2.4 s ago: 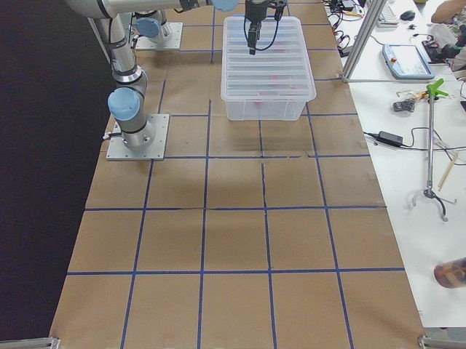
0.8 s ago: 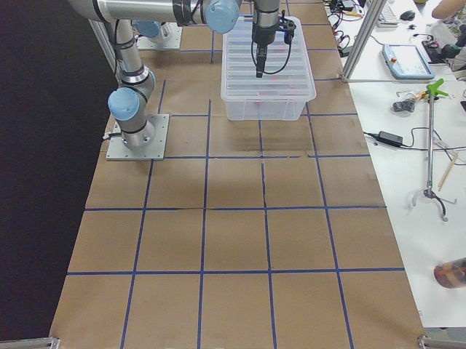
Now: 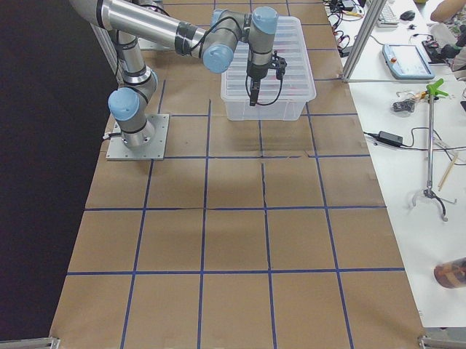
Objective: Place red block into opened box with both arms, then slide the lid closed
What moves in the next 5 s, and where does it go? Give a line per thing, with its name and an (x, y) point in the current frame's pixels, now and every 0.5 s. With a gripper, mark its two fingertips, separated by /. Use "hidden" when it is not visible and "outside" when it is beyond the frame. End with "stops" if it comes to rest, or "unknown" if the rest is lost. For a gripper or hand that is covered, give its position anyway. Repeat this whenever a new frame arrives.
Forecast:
clear ribbed plastic lid: (267, 57) (267, 57) (267, 57) (267, 59) (267, 63) (268, 69) (267, 78) (266, 85) stops
robot's left gripper: outside outside outside outside outside outside outside outside outside outside (263, 8)/(248, 8)
robot's right gripper: (254, 89)/(252, 105) (254, 94)/(253, 110) (256, 95)/(255, 111) (259, 98)/(260, 114) (259, 104)/(261, 119) (259, 114)/(261, 129) (257, 124)/(260, 140) (256, 133)/(259, 150) (256, 135)/(259, 152) (257, 136)/(260, 153) (257, 132)/(259, 148)

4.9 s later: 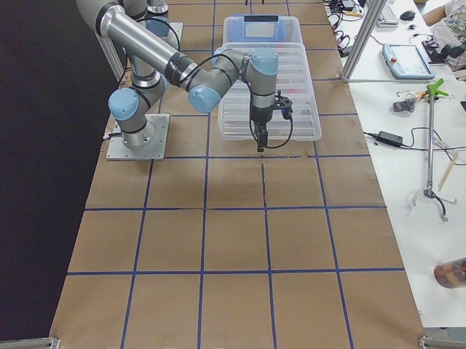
robot's left gripper: (262, 4)/(247, 4) (266, 18)/(251, 18) (266, 26)/(252, 26) (261, 31)/(252, 31) (260, 26)/(255, 26) (259, 11)/(254, 11) (263, 10)/(257, 10) (267, 34)/(261, 34) (265, 53)/(259, 53) (267, 53)/(254, 53) (267, 32)/(251, 31)
robot's right gripper: (257, 134)/(260, 151) (253, 111)/(254, 128) (253, 65)/(250, 82) (248, 39)/(244, 54) (247, 35)/(243, 49) (251, 40)/(248, 53) (252, 42)/(248, 55) (251, 42)/(247, 56) (250, 42)/(247, 56) (250, 43)/(247, 57) (252, 46)/(249, 60)

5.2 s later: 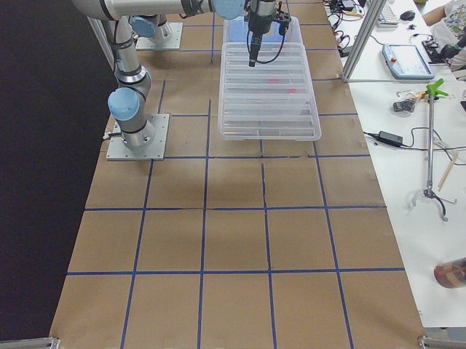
clear ribbed plastic lid: (267, 89) (267, 89) (267, 89) (267, 88) (267, 87) (267, 86) (267, 81) (267, 75) (267, 69) (266, 64) (265, 59)
robot's left gripper: (264, 18)/(248, 17) outside outside outside outside outside stops
robot's right gripper: (255, 54)/(252, 68) (257, 88)/(256, 106) (264, 135)/(265, 156) (262, 155)/(263, 175) (257, 149)/(256, 169) (256, 140)/(253, 160) (256, 133)/(254, 152) (257, 124)/(257, 142) (259, 115)/(259, 133) (257, 108)/(256, 126) (254, 104)/(253, 122)

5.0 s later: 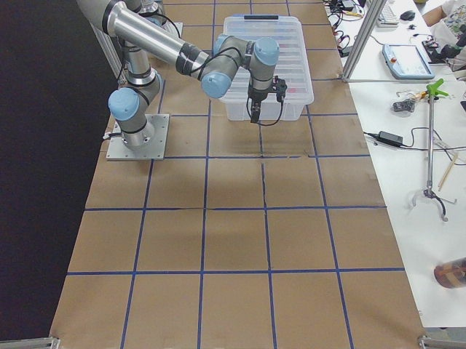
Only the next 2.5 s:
robot's right gripper: (254, 104)/(253, 121) (254, 101)/(254, 118) (259, 93)/(260, 110) (254, 64)/(254, 80) (248, 41)/(246, 55) (247, 39)/(245, 53)

